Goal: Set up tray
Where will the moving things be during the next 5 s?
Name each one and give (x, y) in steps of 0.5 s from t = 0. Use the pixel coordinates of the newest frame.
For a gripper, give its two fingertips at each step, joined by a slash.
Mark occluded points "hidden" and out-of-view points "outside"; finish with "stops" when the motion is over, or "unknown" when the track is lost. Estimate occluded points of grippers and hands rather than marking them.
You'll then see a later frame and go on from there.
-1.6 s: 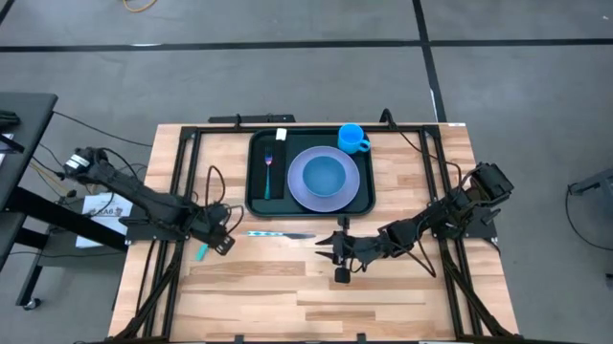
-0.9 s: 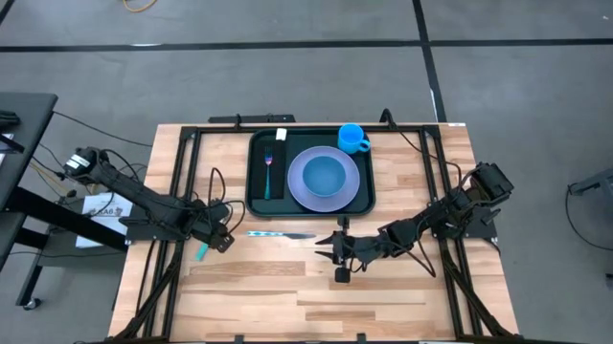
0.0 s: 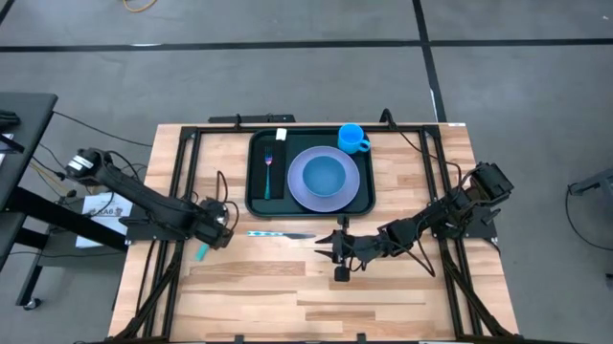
spoon with teal handle: (210, 235) (210, 235) (210, 235) (210, 235) (212, 235) (214, 234) (220, 234) (230, 224) (251, 200) (266, 180) (264, 177)
robot's left gripper: (212, 227)/(218, 230) (212, 224)/(217, 227) (212, 225)/(217, 229) (214, 227)/(219, 230) (216, 229)/(218, 230) (217, 229)/(218, 229) (226, 228)/(227, 228) (236, 216)/(237, 216) (253, 187)/(254, 187) (270, 170)/(271, 170) (268, 167)/(269, 166)

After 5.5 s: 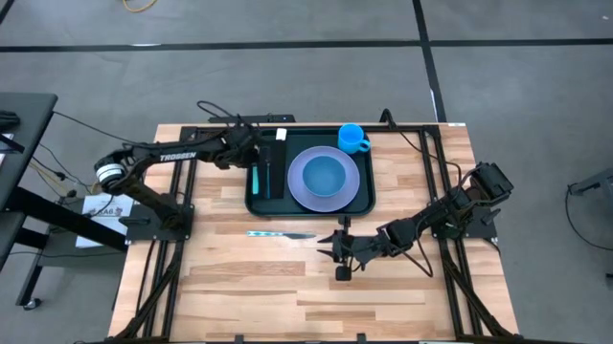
robot's left gripper: (257, 160)/(258, 160) (256, 153)/(257, 153) (258, 156)/(259, 156) (259, 160)/(260, 160) (259, 162)/(260, 162) (258, 162)/(261, 162) (258, 163)/(262, 163) (255, 163)/(258, 164) (273, 212)/(273, 213) (281, 235)/(280, 239) (288, 236)/(286, 245)

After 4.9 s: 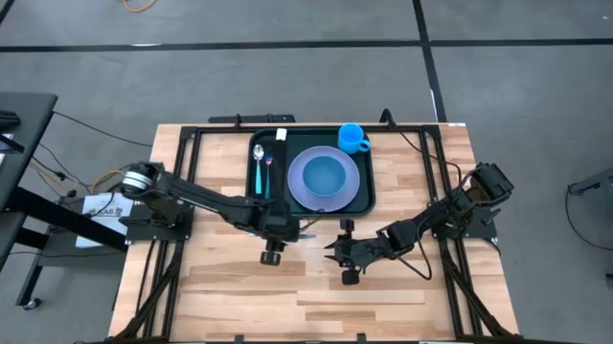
knife with blue patterned handle: (281, 234) (281, 234) (281, 234) (281, 234) (281, 234) (281, 234) (281, 236) (281, 236) (278, 241) (270, 243) (263, 223)
robot's left gripper: (289, 235)/(287, 244) (284, 232)/(282, 241) (288, 229)/(286, 238) (285, 228)/(284, 236) (282, 229)/(281, 238) (283, 230)/(282, 238) (282, 237)/(282, 238) (281, 238)/(281, 239) (280, 241)/(280, 241) (270, 243)/(270, 243) (272, 238)/(272, 238)
robot's right gripper: (325, 255)/(325, 249) (328, 256)/(327, 249) (328, 256)/(327, 250) (329, 256)/(328, 249) (330, 256)/(330, 250) (330, 257)/(330, 250) (330, 257)/(330, 250) (330, 257)/(330, 250) (332, 260)/(331, 253) (337, 264)/(336, 258) (348, 265)/(347, 258)

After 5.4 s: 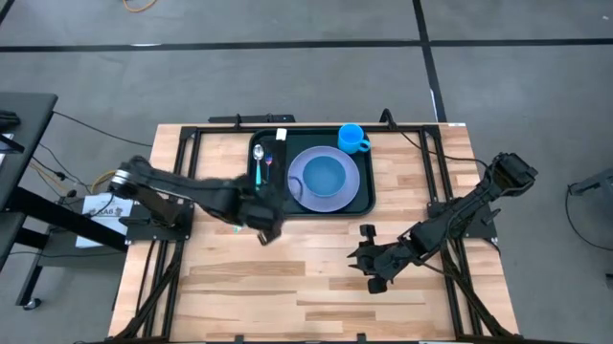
knife with blue patterned handle: (258, 207) (263, 168) (274, 149) (278, 155) (281, 160) (280, 164) (280, 169) stops
robot's left gripper: (267, 210)/(267, 210) (264, 161)/(264, 161) (276, 145)/(276, 146) (279, 152)/(280, 152) (282, 156)/(282, 156) (282, 168)/(282, 168) (281, 169)/(281, 169) (279, 168)/(279, 168) (278, 167)/(280, 168) (278, 168)/(281, 168) (264, 161)/(267, 162)

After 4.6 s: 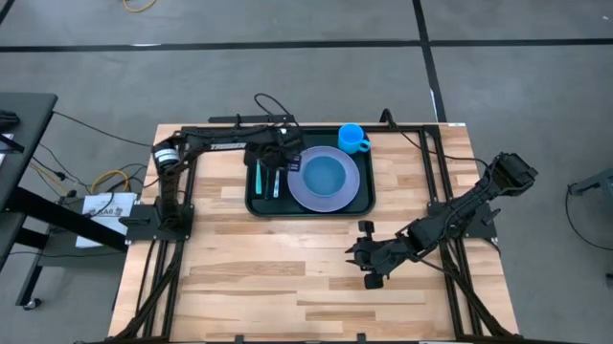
robot's left gripper: (276, 166)/(279, 167) (259, 167)/(262, 168) (271, 199)/(272, 202) (251, 220)/(251, 223) (242, 226)/(241, 229) (239, 233)/(238, 237) (237, 231)/(236, 234) (240, 227)/(239, 231) (241, 230)/(240, 234) stops
robot's right gripper: (346, 260)/(346, 253) (342, 251)/(341, 244) (345, 259)/(343, 251) (372, 250)/(370, 242) (382, 246)/(380, 240) (391, 247)/(388, 240) (386, 218)/(385, 211) stops

